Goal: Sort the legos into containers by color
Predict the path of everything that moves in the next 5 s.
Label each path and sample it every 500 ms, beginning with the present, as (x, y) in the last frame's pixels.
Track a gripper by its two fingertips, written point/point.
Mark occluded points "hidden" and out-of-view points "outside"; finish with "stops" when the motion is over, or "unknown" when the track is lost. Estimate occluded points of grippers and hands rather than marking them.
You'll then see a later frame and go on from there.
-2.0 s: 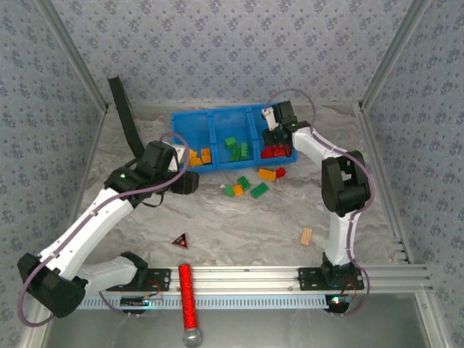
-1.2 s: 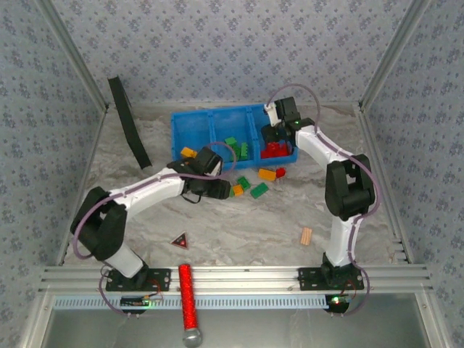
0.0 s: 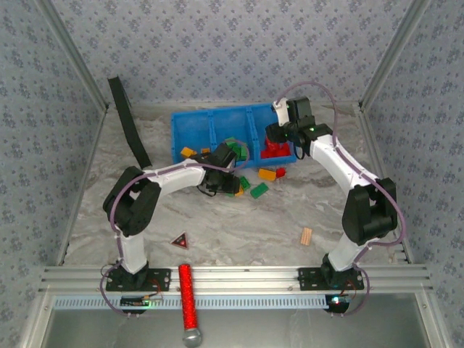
long green lego: (259, 190) (259, 190) (259, 190) (259, 190) (259, 190) (259, 190) (259, 190) (259, 190) (254, 181) (249, 172) (244, 162)
robot's left gripper: (223, 189)/(235, 190) (221, 190)/(232, 190) (221, 191)/(230, 191) (220, 190)/(227, 190) (230, 146)/(237, 147) (235, 144)/(241, 145) (230, 150)/(241, 152) (227, 143)/(241, 146) (224, 130)/(240, 133) (203, 133)/(220, 136) (180, 156)/(198, 158)
robot's right gripper: (271, 130)/(283, 126) (271, 131)/(283, 127) (272, 133)/(283, 128) (277, 146)/(292, 142) (276, 181)/(291, 184) (269, 187)/(283, 195) (261, 183)/(275, 191) (256, 184)/(269, 190) (258, 187)/(268, 191) (251, 188)/(259, 188) (238, 155)/(246, 152)

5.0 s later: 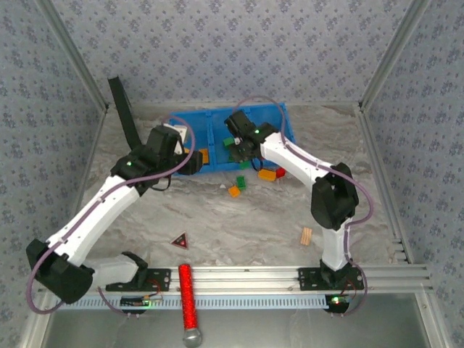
robot's left gripper: (180, 156)/(198, 158) (180, 187)/(198, 189) (196, 199)/(214, 202) (214, 196)/(231, 204) (226, 186)/(241, 197) (231, 188)/(243, 197) (235, 192)/(241, 196) (218, 174)/(224, 178) (186, 144)/(193, 146) (193, 143)/(201, 144) (190, 146)/(204, 148)
robot's right gripper: (239, 155)/(246, 153) (232, 146)/(239, 143) (232, 142)/(241, 138) (226, 136)/(238, 130) (234, 136)/(249, 130) (271, 143)/(287, 141) (281, 166)/(296, 167) (279, 168)/(294, 169) (276, 173)/(291, 174) (274, 170)/(289, 170) (275, 168)/(286, 168)

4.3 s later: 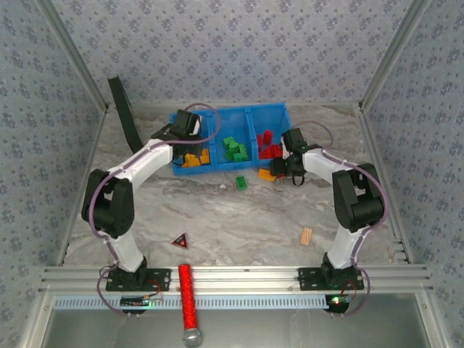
robot's left gripper: (190, 143)/(198, 144) (193, 145)/(204, 147) (190, 146)/(204, 149) (188, 141)/(204, 144) (185, 142)/(201, 144) (201, 154)/(217, 159) (236, 175)/(249, 186) (253, 174)/(265, 186) (254, 173)/(267, 186) (260, 174)/(270, 184) (263, 179)/(269, 184)
robot's right gripper: (275, 171)/(289, 171) (275, 168)/(287, 168) (276, 168)/(285, 168) (275, 169)/(282, 169) (278, 171)/(285, 170) (272, 141)/(279, 140) (266, 144)/(273, 144) (262, 143)/(272, 142) (262, 137)/(275, 136) (266, 140)/(279, 139) (274, 139)/(287, 138)

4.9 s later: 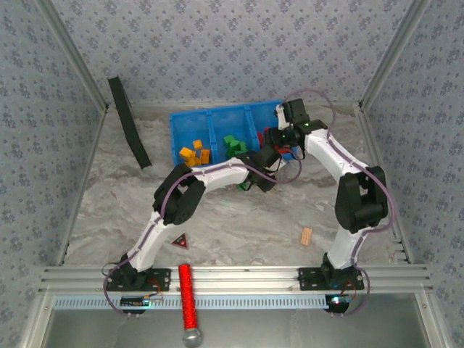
robot's left gripper: (264, 178)/(269, 183) (244, 170)/(250, 175) (198, 135)/(206, 136) (187, 143)/(194, 143) (189, 146)/(199, 146) (188, 141)/(202, 141) (184, 123)/(200, 122) (174, 133)/(191, 132) (160, 146)/(179, 146) (155, 157)/(176, 159) (150, 161)/(173, 163)
robot's right gripper: (269, 139)/(282, 138) (292, 146)/(306, 148) (268, 171)/(282, 170) (239, 178)/(253, 173) (237, 185)/(250, 179) (236, 185)/(248, 180) (239, 186)/(247, 183) (235, 166)/(241, 163) (232, 130)/(238, 128) (228, 131)/(236, 128) (226, 133)/(236, 129)

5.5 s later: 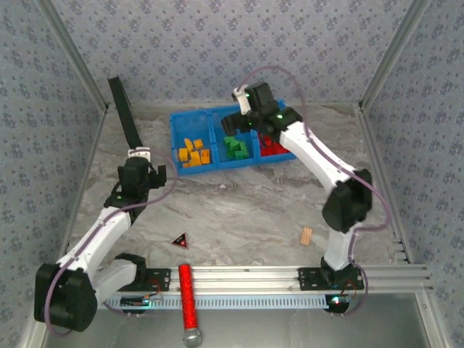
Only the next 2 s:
robot's left gripper: (130, 168)/(158, 167) (123, 175)/(148, 170) (131, 170)/(155, 167) stops
robot's right gripper: (228, 123)/(251, 113) (274, 159)/(300, 155) (299, 167)/(325, 168) (306, 168)/(331, 167) (309, 166)/(334, 167)

